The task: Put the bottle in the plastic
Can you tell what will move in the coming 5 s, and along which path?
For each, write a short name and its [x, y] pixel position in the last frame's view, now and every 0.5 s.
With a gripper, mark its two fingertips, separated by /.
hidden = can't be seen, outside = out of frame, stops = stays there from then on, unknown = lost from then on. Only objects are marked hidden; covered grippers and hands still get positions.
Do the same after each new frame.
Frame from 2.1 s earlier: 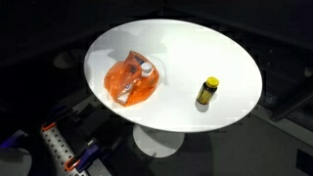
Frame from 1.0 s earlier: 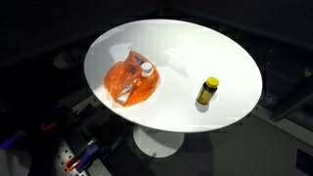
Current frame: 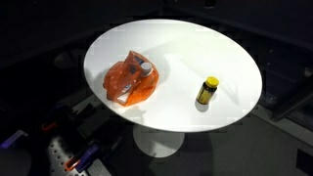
dark bottle with yellow cap: [207, 91] [207, 91] [207, 91] [207, 91] [207, 91] [207, 91] [207, 91] [207, 91] [208, 89] [198, 78] [180, 75]
gripper: [208, 8]/[181, 2] [216, 45]/[193, 33] [217, 44]/[194, 32] [224, 64]/[204, 48] [229, 83]/[213, 65] [223, 87]/[209, 71] [220, 86]/[208, 72] [216, 87]/[207, 75] [214, 87]/[209, 79] [207, 75]/[201, 68] [187, 71]/[182, 64]

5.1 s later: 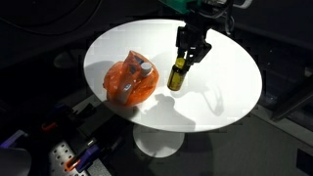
dark bottle with yellow cap: [178, 74] [156, 71] [142, 68] [139, 71] [137, 74] [138, 74] [139, 74] [141, 74] [144, 75] [155, 76] [158, 76]
orange plastic bag: [131, 80] [131, 80] [131, 80] [131, 80] [131, 80] [131, 80] [131, 80] [132, 80] [133, 79] [138, 79] [140, 80]
white bottle: [145, 72] [145, 72] [145, 72] [145, 72] [145, 72] [145, 72] [146, 72] [147, 71] [149, 70] [154, 68] [156, 67]
gripper: [185, 71]/[179, 64] [163, 68]/[158, 60] [148, 63]/[143, 56] [144, 66]/[139, 59] [143, 70]/[138, 63] [146, 70]/[140, 64] [147, 70]/[141, 63] [147, 70]/[140, 64] [151, 72]/[144, 66] [163, 72]/[155, 67] [169, 74]/[156, 66]

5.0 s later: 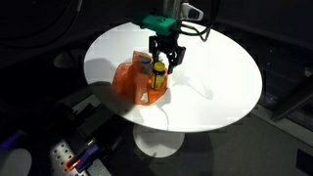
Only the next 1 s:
gripper: [169, 74]/[156, 66] [165, 80]/[149, 69] [173, 36]/[156, 28]

